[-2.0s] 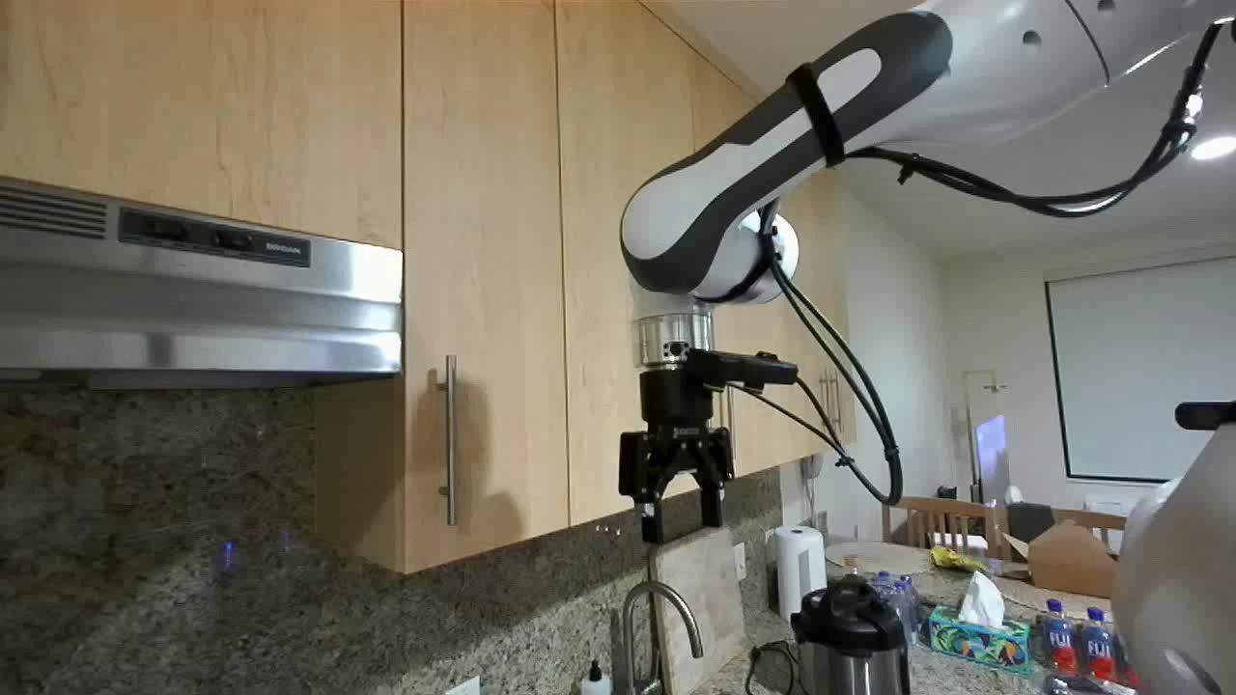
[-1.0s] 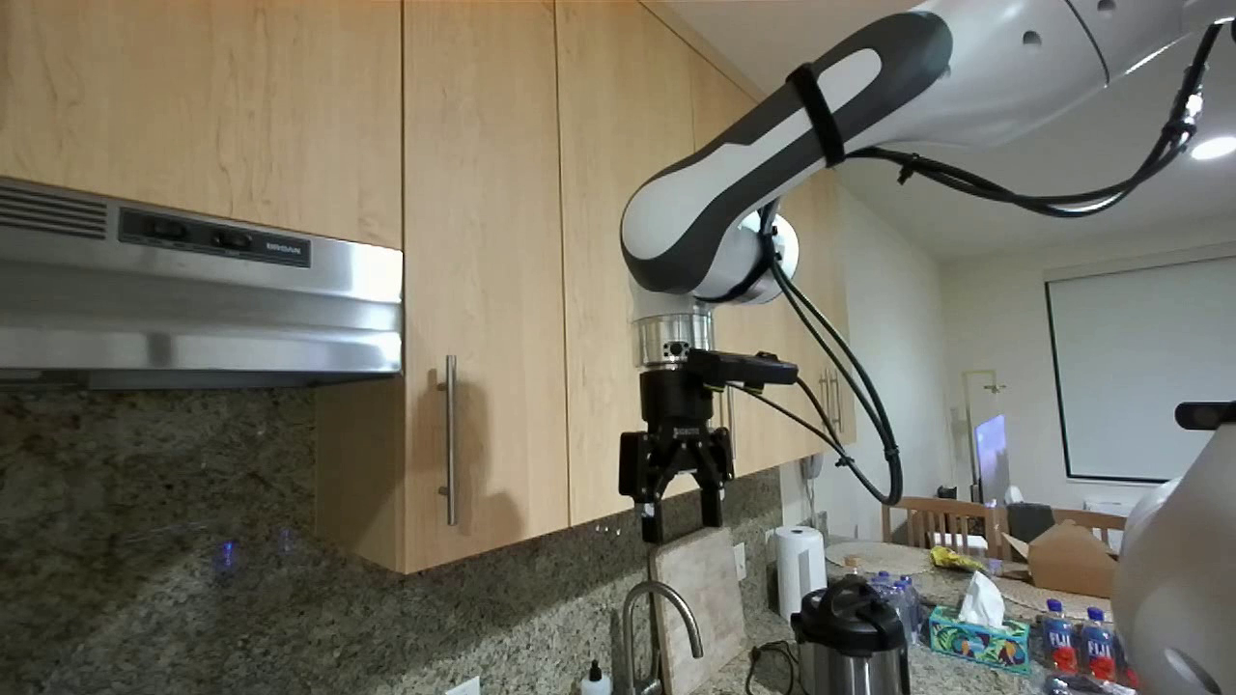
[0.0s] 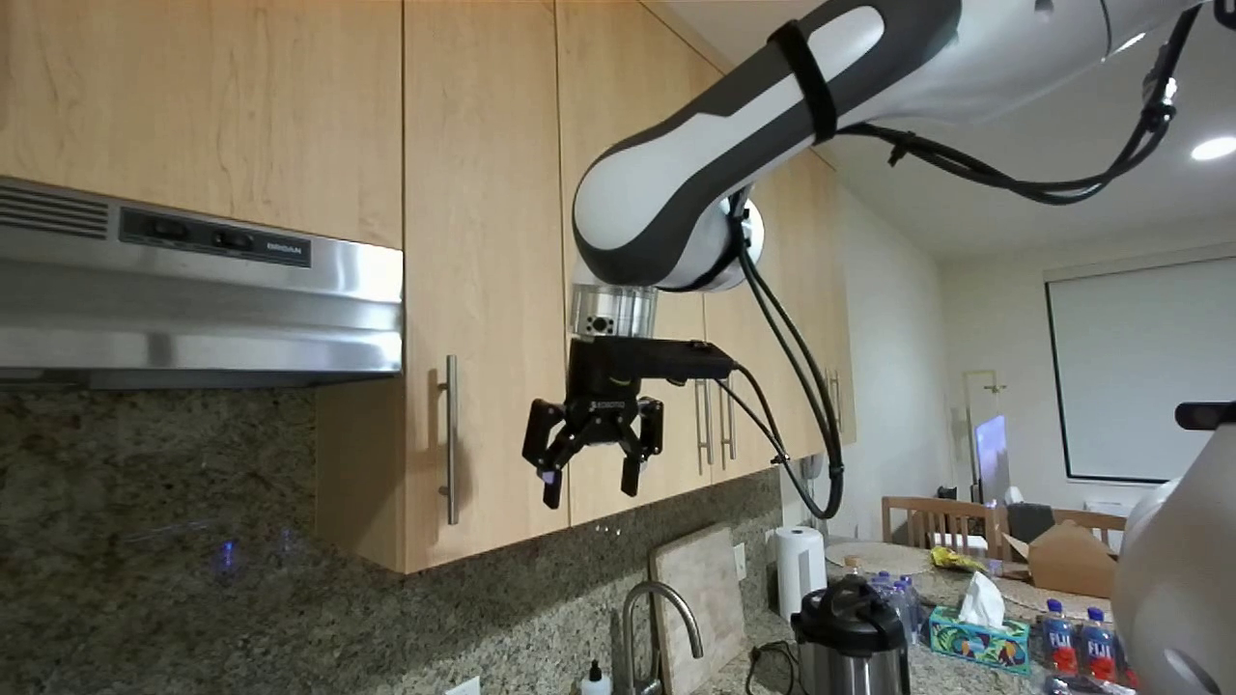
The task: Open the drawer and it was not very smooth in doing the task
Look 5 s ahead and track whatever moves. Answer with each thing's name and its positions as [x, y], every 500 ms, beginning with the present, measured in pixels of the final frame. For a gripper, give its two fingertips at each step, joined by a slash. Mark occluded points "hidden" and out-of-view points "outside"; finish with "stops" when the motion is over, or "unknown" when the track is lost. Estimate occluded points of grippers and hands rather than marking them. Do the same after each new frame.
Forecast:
gripper: [627, 494]/[556, 505] [592, 458]/[524, 470] [581, 457]/[514, 472] [535, 470]/[468, 479] [518, 462]/[456, 466] [494, 450]/[432, 451] [474, 444]/[427, 444] [447, 452]/[431, 453] stops

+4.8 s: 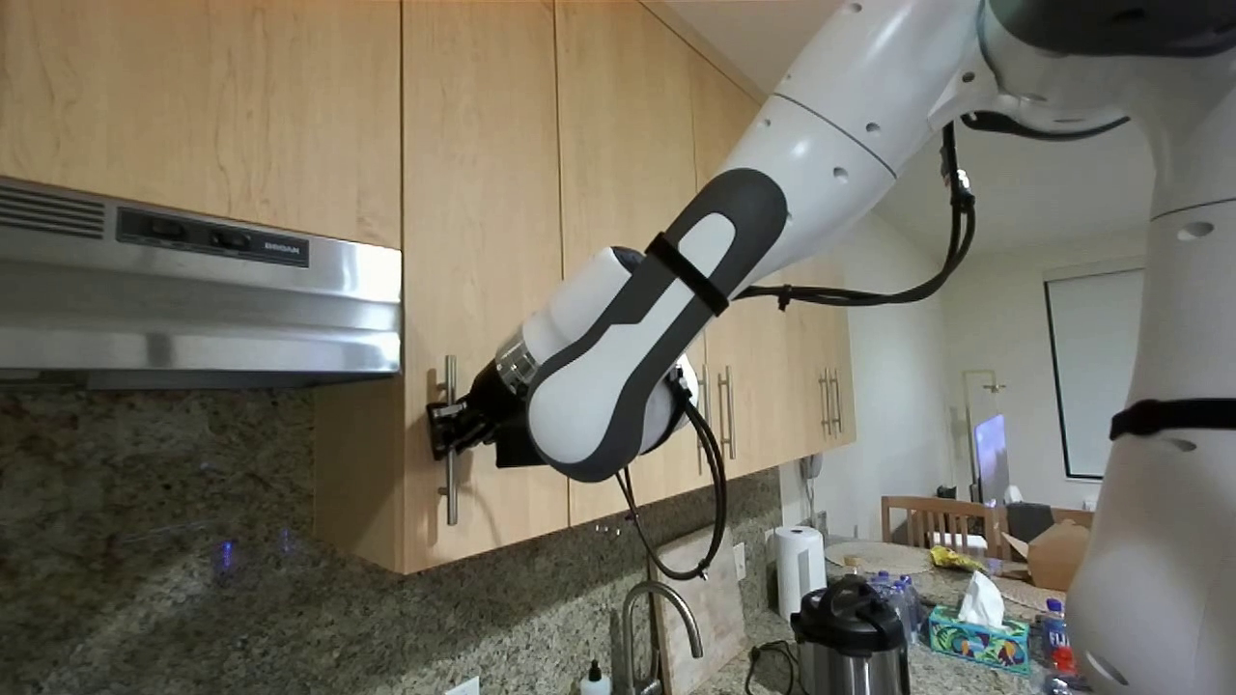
gripper: [445, 453]/[435, 453] [444, 453]/[434, 454] [448, 453]/[438, 454] [453, 471]/[443, 473] [446, 501]/[434, 504] [530, 438]/[494, 439] [535, 430]/[476, 432] [523, 420]/[463, 426] [497, 427]/[436, 434] [473, 438]/[426, 442] [454, 448]/[435, 450]

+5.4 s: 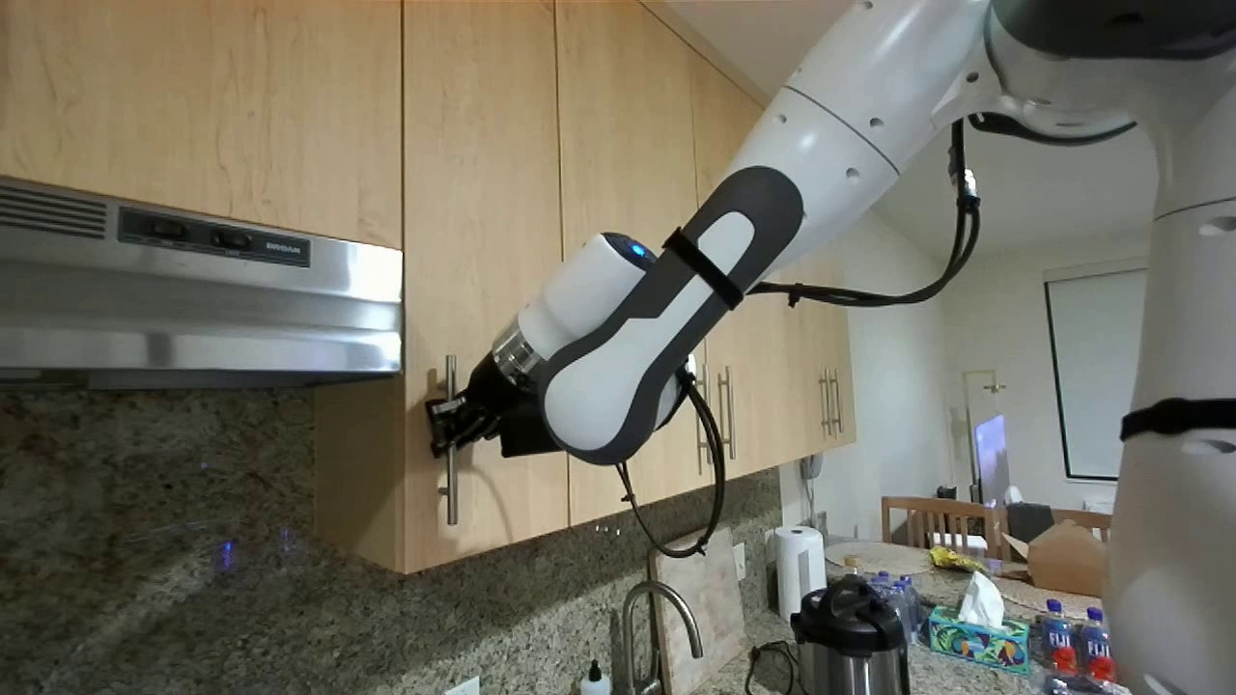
light wooden cabinet door with metal bar handle: [485, 274] [485, 274] [485, 274] [486, 274] [489, 275] [493, 277] [496, 278] [508, 280] [520, 283] [530, 285] [538, 286]
gripper: [445, 451]/[435, 451] [444, 451]/[435, 451] [445, 450]/[435, 451] [449, 449]/[439, 450] [454, 449]/[445, 450] [460, 450]/[452, 451] [477, 450]/[470, 452] [497, 452]/[490, 453] [520, 452]/[515, 453] [541, 452]/[536, 453] [555, 452]/[550, 453]

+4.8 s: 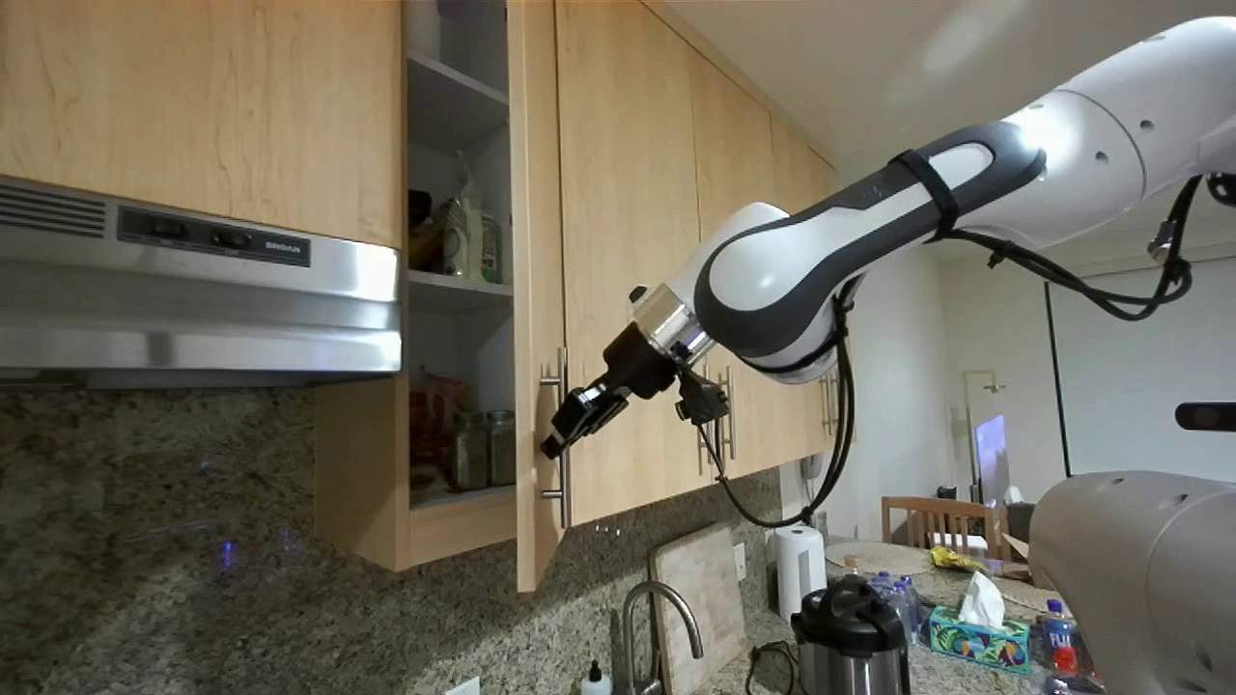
gripper: [551, 452]/[545, 453] [570, 443]/[559, 444] [619, 402]/[589, 404] [630, 392]/[593, 398] [591, 384]/[537, 394] [560, 351]/[483, 349] [575, 332]/[501, 329] [578, 329]/[505, 327] [583, 332]/[510, 329] [588, 336]/[515, 330] [601, 342]/[529, 331]

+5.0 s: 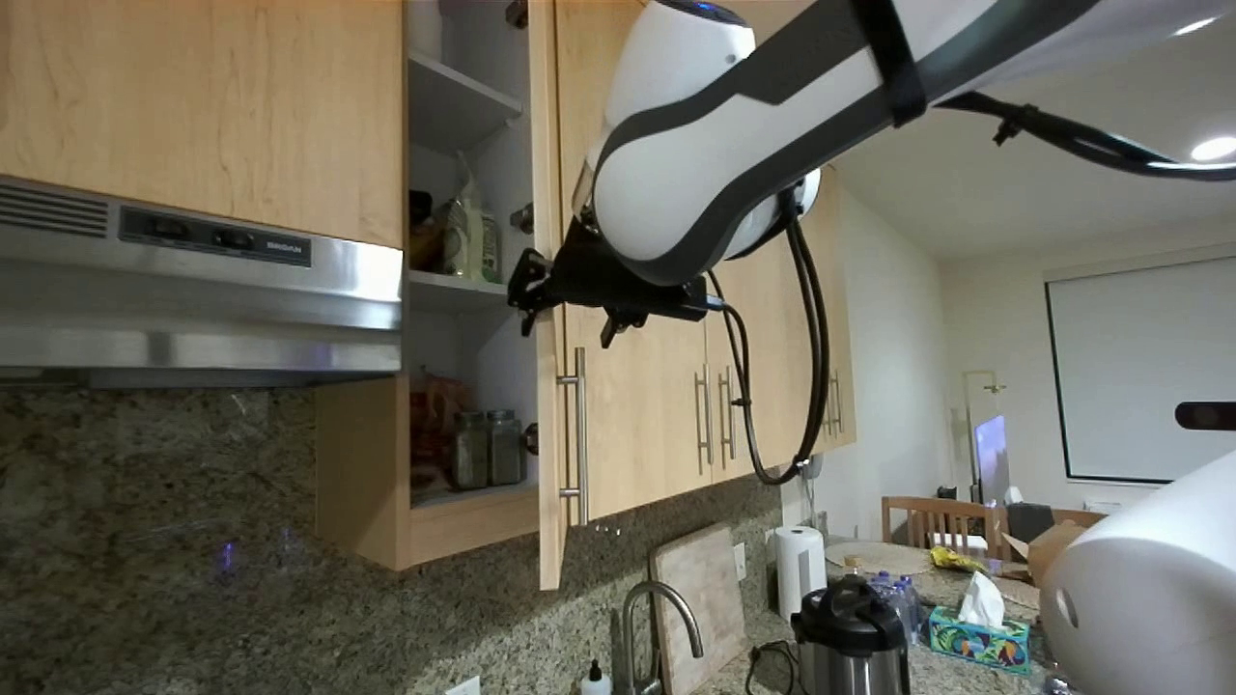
light wooden cabinet door with metal bar handle: [548, 288] [564, 286] [573, 285] [578, 285] [583, 284] [583, 284] [583, 284] [583, 284] [583, 284] [595, 282] [605, 280]
gripper: [601, 342]/[529, 331] [626, 345]/[560, 337] [657, 353]/[600, 352] [695, 338]/[642, 341] [714, 338]/[664, 340] [681, 324]/[629, 335] [634, 330]/[574, 342] [611, 331]/[544, 332] [621, 332]/[553, 327] [666, 341]/[602, 335] [699, 352]/[646, 349]

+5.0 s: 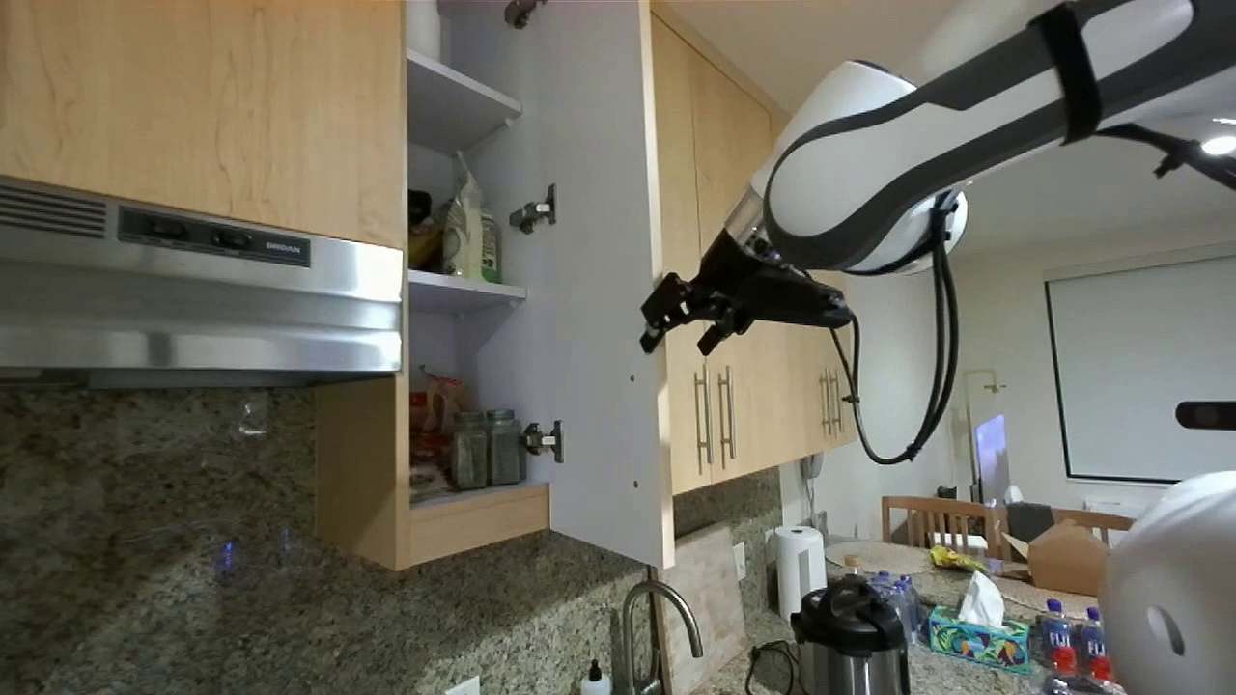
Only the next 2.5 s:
gripper: [699, 352]/[646, 349] [745, 346]/[702, 344] [761, 367]/[721, 367] [744, 431]/[701, 440] [700, 511]/[640, 528] [640, 549]/[560, 556]

